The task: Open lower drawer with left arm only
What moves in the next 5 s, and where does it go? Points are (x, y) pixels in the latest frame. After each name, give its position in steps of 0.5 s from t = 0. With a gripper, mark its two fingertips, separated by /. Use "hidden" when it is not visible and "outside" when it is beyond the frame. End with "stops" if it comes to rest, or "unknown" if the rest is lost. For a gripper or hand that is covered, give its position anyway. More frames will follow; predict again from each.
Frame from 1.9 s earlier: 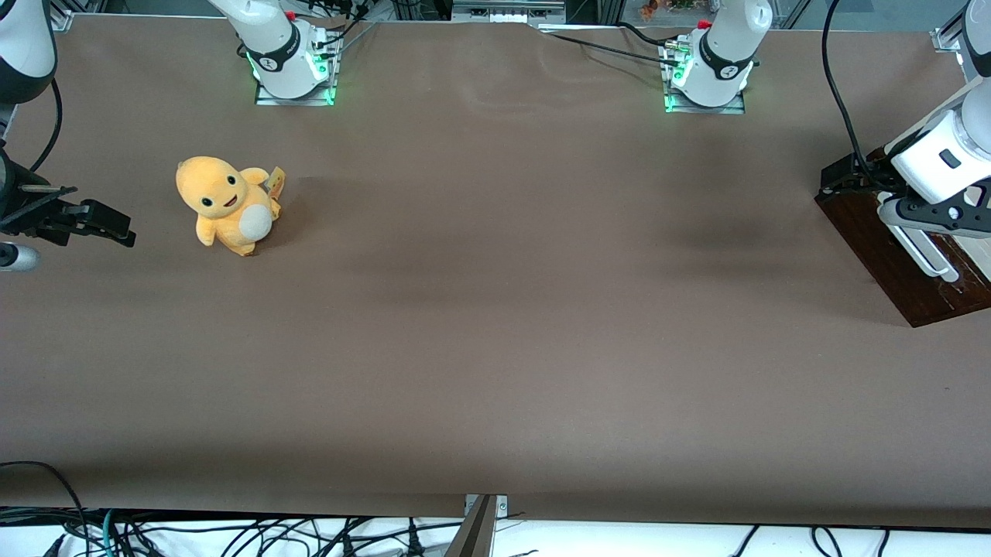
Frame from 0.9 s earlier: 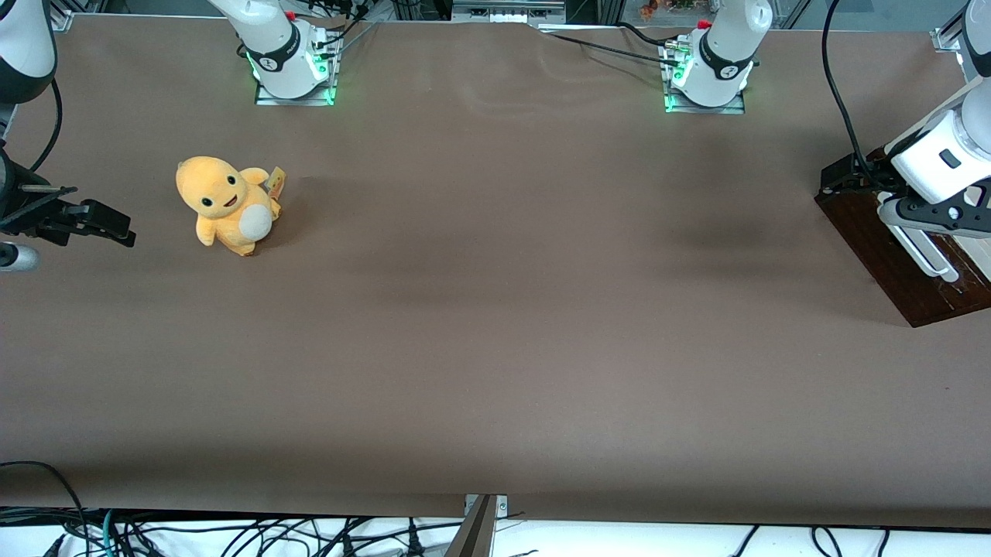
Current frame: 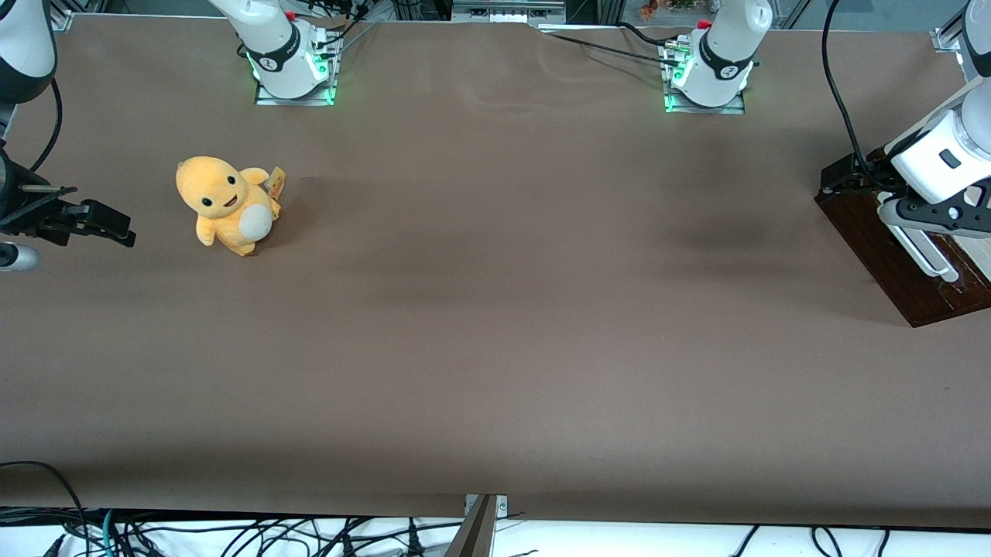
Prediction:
gripper: (822, 197)/(881, 206) (822, 197)/(881, 206) (811, 208)/(869, 210) (798, 234)/(853, 225) (817, 242)/(873, 234) (844, 247)/(894, 243) (870, 252)/(917, 250) (880, 254)/(926, 253) (891, 253)/(935, 252) (911, 254)/(931, 253) (917, 254)/(929, 253)

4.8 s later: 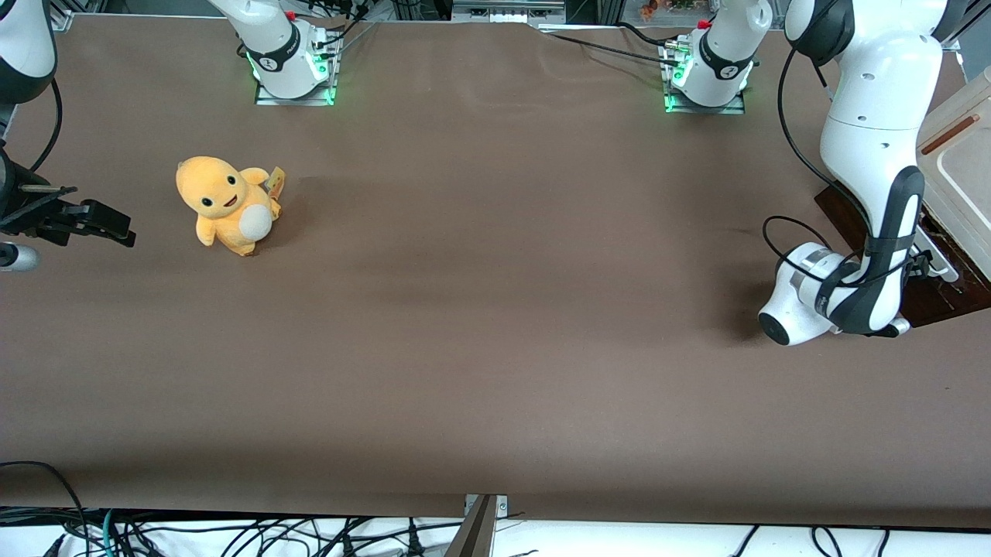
lower wooden drawer with white handle: (965, 215) (961, 217) (956, 219) (945, 224) (933, 229) (926, 231) stops
gripper: (916, 254)/(930, 253) (916, 255)/(928, 254) (908, 259)/(920, 258) (897, 264)/(909, 263) (888, 266)/(900, 266) (879, 270)/(891, 270) (878, 271)/(890, 270) (877, 271)/(889, 270) (875, 272)/(887, 271) (874, 272)/(886, 271) (865, 270)/(877, 268)

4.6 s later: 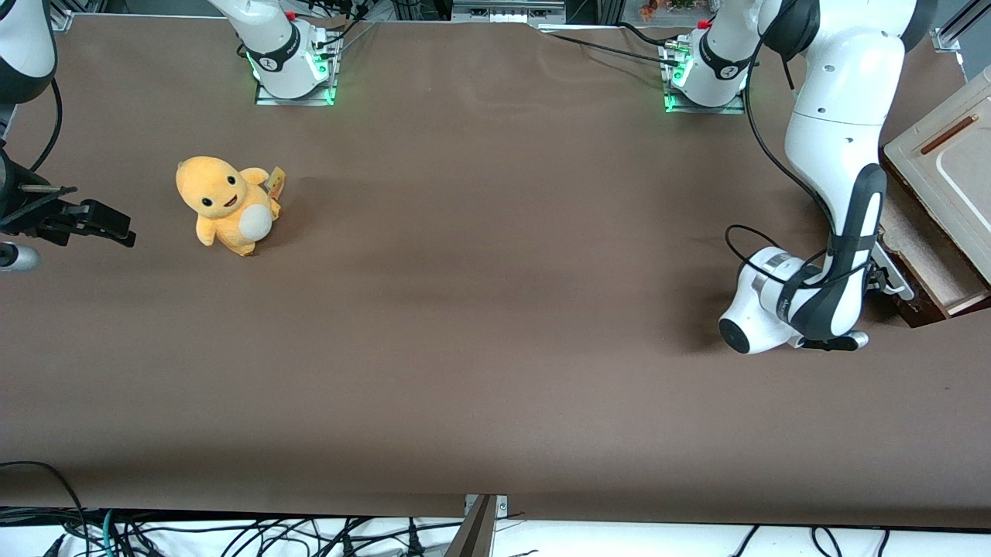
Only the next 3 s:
gripper: (873, 271)/(885, 270) (859, 269)/(875, 268) (823, 279)/(869, 276) (783, 293)/(834, 284) (777, 302)/(829, 292) (806, 295)/(860, 292) (841, 270)/(900, 276)

